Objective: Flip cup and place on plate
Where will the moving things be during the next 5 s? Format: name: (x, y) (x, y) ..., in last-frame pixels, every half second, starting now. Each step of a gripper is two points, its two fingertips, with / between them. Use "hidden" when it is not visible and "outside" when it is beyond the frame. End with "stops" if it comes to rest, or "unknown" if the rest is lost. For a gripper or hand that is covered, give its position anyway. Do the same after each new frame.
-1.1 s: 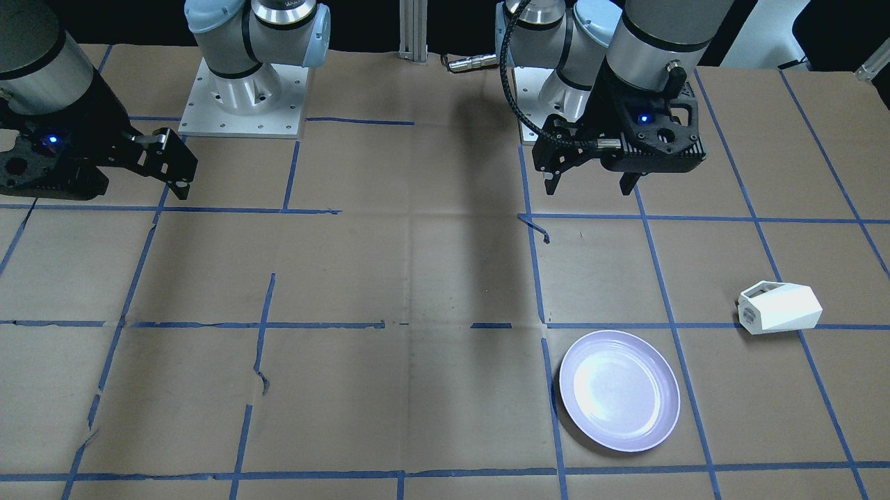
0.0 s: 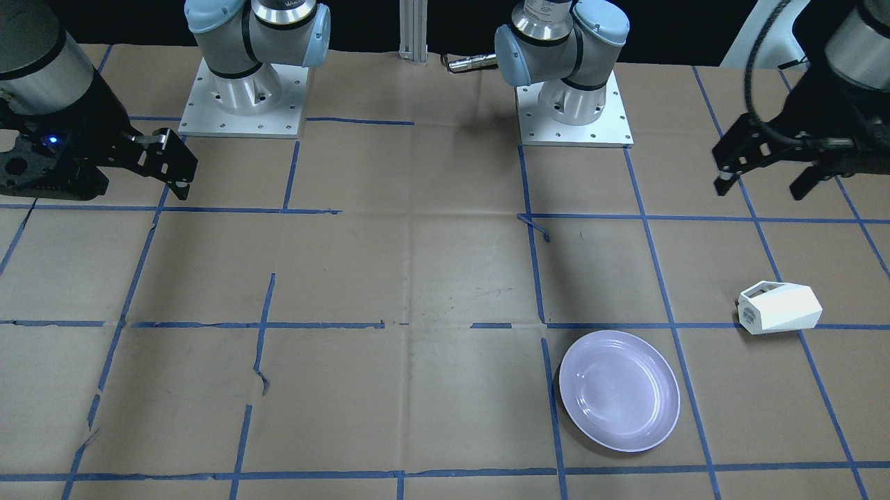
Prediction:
white faceted cup: (780, 308) (780, 308) (780, 308) (780, 308) (780, 308) (788, 307) (801, 305) (800, 306) (787, 309) (736, 331) (671, 360)
robot's left gripper: (785, 199)/(716, 196) (880, 204)/(824, 195) (868, 249)/(833, 235) (833, 290)/(812, 277) (807, 305)/(792, 293) (788, 303)/(781, 296) (792, 298)/(790, 296) (804, 300)/(802, 298) (784, 297)/(780, 295) (722, 318)/(715, 316) (657, 344)/(650, 343)

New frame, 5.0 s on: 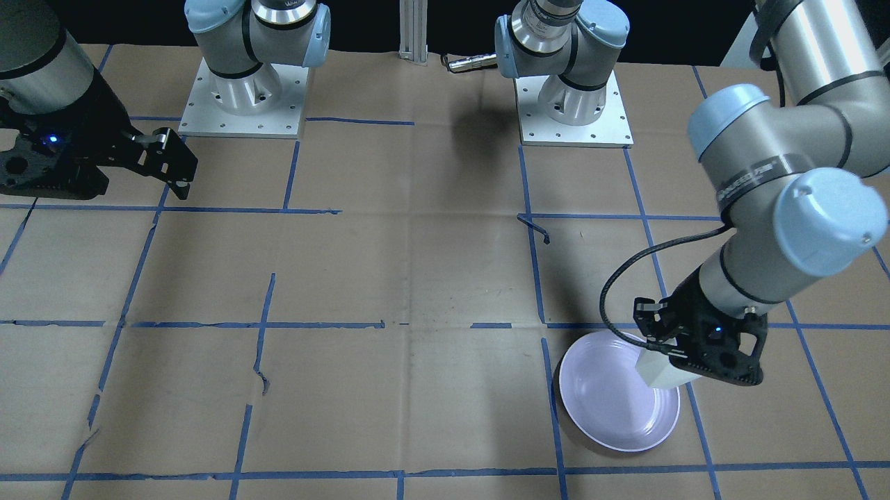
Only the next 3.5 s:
white faceted cup: (666, 362) (633, 370) stops
robot's left gripper: (653, 347)/(647, 345) (620, 366)/(614, 365) (611, 372)/(605, 371) (612, 372)/(605, 371) (613, 371)/(605, 371) (632, 371)/(593, 368) (647, 345)/(587, 342) (627, 272)/(562, 270)

